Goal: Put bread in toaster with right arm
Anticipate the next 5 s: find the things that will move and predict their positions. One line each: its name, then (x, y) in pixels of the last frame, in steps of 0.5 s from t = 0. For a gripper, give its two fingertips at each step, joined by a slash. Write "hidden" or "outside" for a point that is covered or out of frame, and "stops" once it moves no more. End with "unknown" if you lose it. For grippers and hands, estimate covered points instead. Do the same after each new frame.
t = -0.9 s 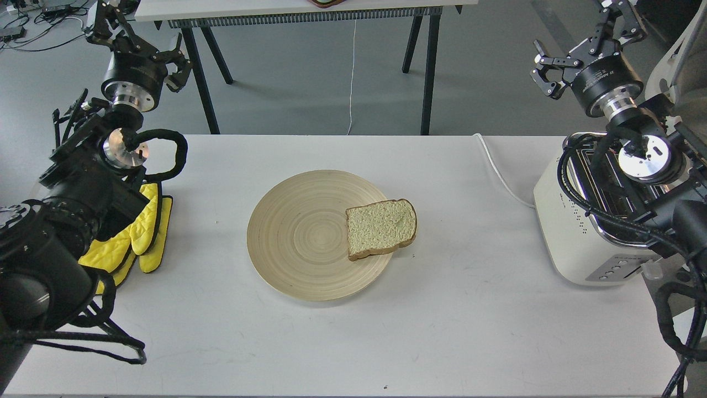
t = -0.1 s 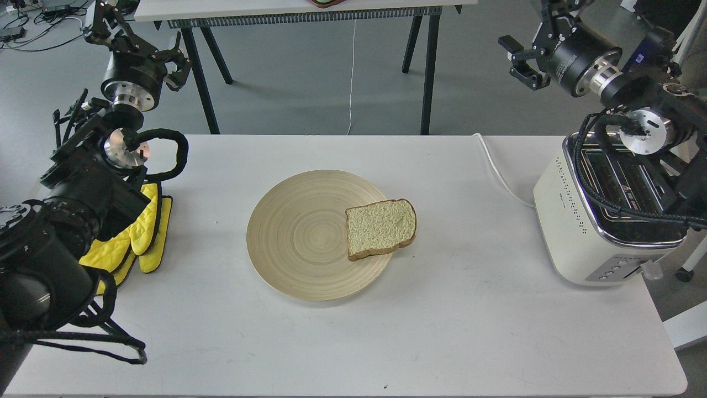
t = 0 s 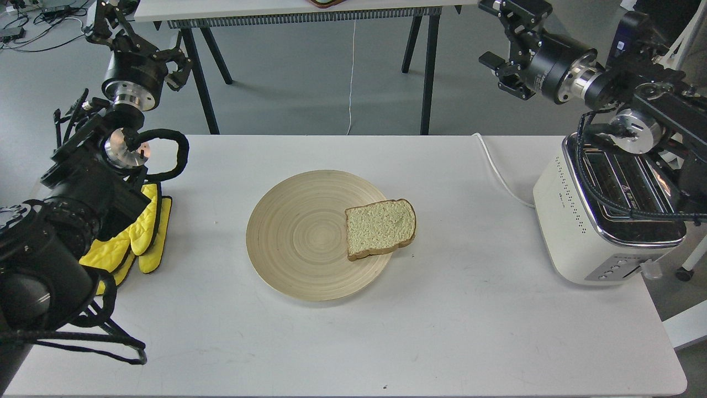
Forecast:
slice of bread: (380, 228) (380, 228) (380, 228) (380, 228) (398, 200) (473, 174) (562, 166) (627, 163) (620, 175) (617, 182) (617, 182)
robot's right gripper: (475, 16)/(481, 62) (424, 158)/(452, 172) (406, 209)/(428, 220) (404, 222)/(408, 224) (417, 197)/(418, 197) (528, 97)/(529, 98) (637, 115)/(639, 114) (650, 156)/(655, 155) (624, 167)/(676, 162) outside/(580, 42) outside

